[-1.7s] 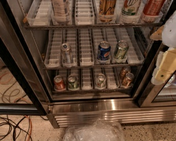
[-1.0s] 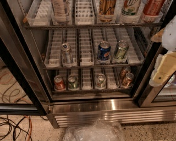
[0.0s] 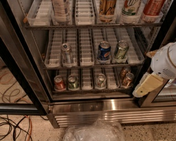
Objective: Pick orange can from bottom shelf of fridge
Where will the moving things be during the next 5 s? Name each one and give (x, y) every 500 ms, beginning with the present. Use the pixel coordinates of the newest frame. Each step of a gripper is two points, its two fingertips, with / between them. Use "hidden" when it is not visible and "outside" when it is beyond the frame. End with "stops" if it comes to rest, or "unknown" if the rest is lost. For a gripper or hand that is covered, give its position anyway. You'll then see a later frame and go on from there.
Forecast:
gripper with tan fingers: (133, 94)/(146, 54) (130, 95)/(145, 56) (120, 95)/(140, 63) (109, 95)/(134, 68) (105, 90)/(131, 68) (103, 91)/(131, 73) (101, 91)/(130, 78) (99, 91)/(130, 82) (99, 91)/(129, 84) (99, 91)/(129, 86) (99, 92)/(129, 89)

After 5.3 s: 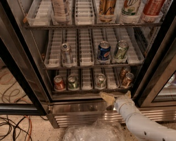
gripper with tan fingers: (100, 93)/(129, 91) (101, 92)/(124, 92) (102, 93)/(119, 93) (105, 91)/(122, 93) (110, 90)/(127, 92) (113, 89)/(132, 91) (112, 90)/(133, 92) (113, 86)/(134, 89) (114, 83)/(136, 86) (114, 81)/(135, 84) (115, 80)/(136, 83)

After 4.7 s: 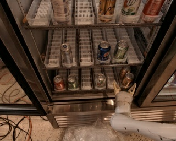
gripper with tan fingers: (114, 81)/(135, 83) (116, 80)/(136, 83) (117, 79)/(136, 82) (116, 78)/(135, 81) (117, 75)/(135, 78) (117, 75)/(135, 77) (118, 74)/(135, 77) (118, 75)/(135, 77) (120, 75)/(134, 77) stops

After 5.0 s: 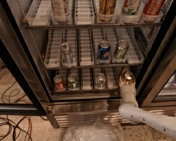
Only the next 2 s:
orange can: (127, 79) (127, 78) (127, 81) (129, 86) (130, 93)
orange can: (125, 72) (125, 73) (126, 75) (127, 78) (127, 80)
gripper with tan fingers: (121, 76)/(134, 77) (120, 75)/(134, 77) (120, 79)/(134, 80) (120, 84)/(135, 86) (121, 92)/(137, 93)

